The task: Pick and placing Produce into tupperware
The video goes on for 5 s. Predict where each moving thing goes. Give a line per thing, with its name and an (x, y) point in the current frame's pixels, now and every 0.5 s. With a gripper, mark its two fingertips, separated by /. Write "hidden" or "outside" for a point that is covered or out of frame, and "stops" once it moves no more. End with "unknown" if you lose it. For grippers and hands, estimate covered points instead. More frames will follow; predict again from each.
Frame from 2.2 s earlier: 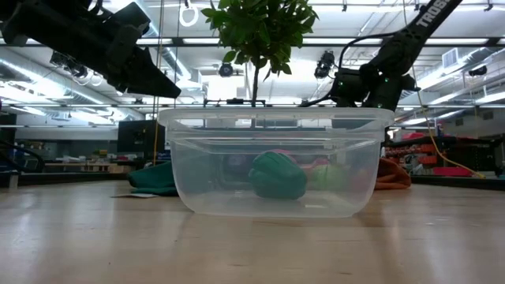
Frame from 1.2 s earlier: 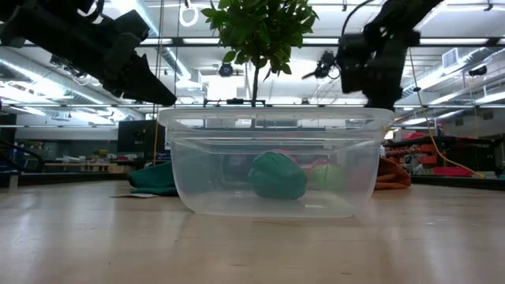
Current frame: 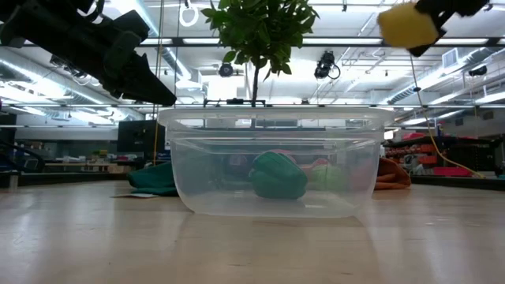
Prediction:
yellow lemon: (408, 26) (360, 55) (312, 84) (274, 111) (275, 128) (276, 139) (278, 142) (280, 145) (288, 159) (297, 177) (301, 178)
dark green bell pepper: (278, 176) (278, 176) (278, 176) (278, 176) (277, 176) (276, 176) (275, 175) (275, 175) (267, 175) (254, 174) (253, 174)
robot's right gripper: (409, 23)/(394, 40) (349, 62)/(336, 74) (301, 80)/(290, 91) (283, 112)/(271, 123) (284, 124)/(272, 134) (282, 135)/(271, 142) (281, 138)/(271, 144) (285, 141)/(274, 147) (291, 146)/(278, 152) (293, 115)/(280, 122) (365, 104)/(356, 105)

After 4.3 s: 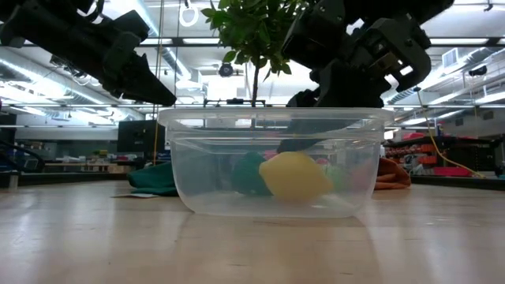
yellow lemon: (296, 177) (300, 178) (303, 179) stops
robot's right gripper: (294, 143)/(280, 149) (344, 118)/(332, 120) (382, 100)/(381, 99) (362, 109)/(369, 112) (352, 128)/(361, 132) (336, 143)/(342, 150) (326, 146)/(329, 151) (323, 160)/(327, 160) (321, 177)/(325, 175) (318, 173)/(322, 172) (318, 172)/(321, 172)

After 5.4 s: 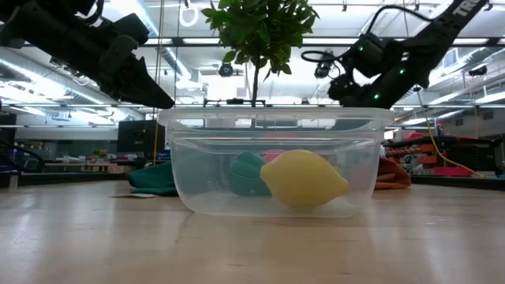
red round fruit: (342, 154) (337, 122) (332, 90) (327, 58) (285, 103) (290, 144) (289, 146) (292, 147) (295, 149) (298, 151) (301, 152)
robot's left gripper: (170, 106)/(173, 104) (170, 106)/(173, 104) (170, 106)/(173, 104) (170, 106)/(173, 104) (170, 106)/(172, 104) (169, 106)/(172, 105) (172, 76)/(166, 69) (174, 40)/(165, 31) (173, 42)/(165, 32) (172, 48)/(163, 38) (172, 48)/(163, 38)
robot's right gripper: (323, 148)/(326, 150) (352, 120)/(349, 130) (353, 59)/(339, 84) (326, 50)/(307, 75) (287, 102)/(274, 115) (291, 147)/(281, 156) (289, 145)/(279, 154) (292, 147)/(282, 156) (296, 149)/(286, 158) (296, 149)/(287, 158) (301, 150)/(291, 160)

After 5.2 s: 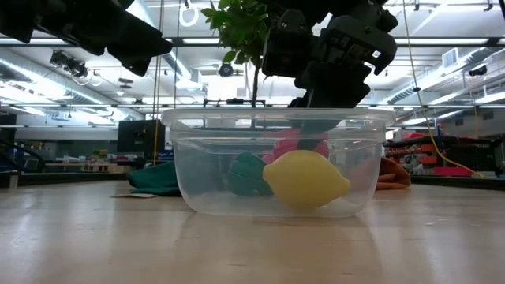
red round fruit: (301, 152) (301, 164) hidden hidden hidden hidden hidden hidden hidden hidden hidden
robot's left gripper: (172, 48)/(163, 39) (172, 48)/(162, 39) (171, 52)/(161, 42) (168, 59)/(159, 50) (168, 59)/(159, 50) (173, 61)/(165, 52) (175, 63)/(168, 55) stops
robot's right gripper: (301, 150)/(291, 161) (301, 147)/(290, 160) (296, 126)/(283, 139) (326, 118)/(313, 125) (355, 95)/(350, 100) (361, 130)/(360, 132) (344, 151)/(339, 148) (335, 163)/(330, 162) (332, 173)/(324, 170) (333, 173)/(319, 165) (329, 185)/(313, 175)

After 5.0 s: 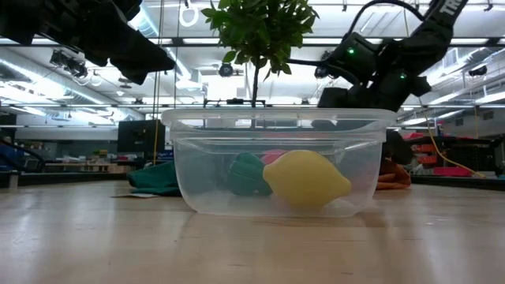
light green cabbage: (328, 177) hidden (319, 152) (318, 110) (316, 89) (287, 92) (257, 116) (257, 144) (257, 147) (236, 176) (246, 178)
robot's left gripper: (174, 65)/(167, 58) (172, 70)/(166, 63) (172, 70)/(166, 63) (179, 61)/(175, 54) (183, 73)/(179, 67) (186, 66)/(182, 60) (184, 73)/(180, 67) (183, 73)/(180, 68) stops
robot's right gripper: (327, 185)/(311, 175) (311, 174)/(298, 166) (314, 144)/(303, 139) (327, 115)/(312, 114) (325, 88)/(308, 91) (290, 83)/(272, 88) (257, 111)/(239, 117) (268, 142)/(250, 148) (271, 143)/(251, 149) (272, 135)/(251, 142) (293, 78)/(279, 86)

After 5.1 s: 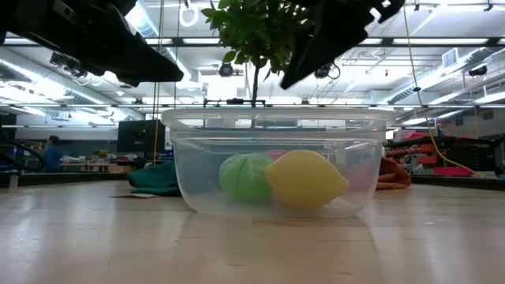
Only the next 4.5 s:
robot's left gripper: (183, 76)/(179, 72) (193, 91)/(192, 89) (210, 102)/(213, 96) (227, 102)/(233, 98) (241, 132)/(246, 132) (237, 135)/(243, 134) (237, 146)/(250, 142) (228, 146)/(246, 141) (223, 152)/(244, 147) (229, 167)/(253, 163)
robot's right gripper: (299, 80)/(287, 87) (344, 123)/(335, 123) (344, 116)/(337, 117) (338, 113)/(332, 114) (334, 109)/(331, 106) (331, 102)/(329, 100) stops

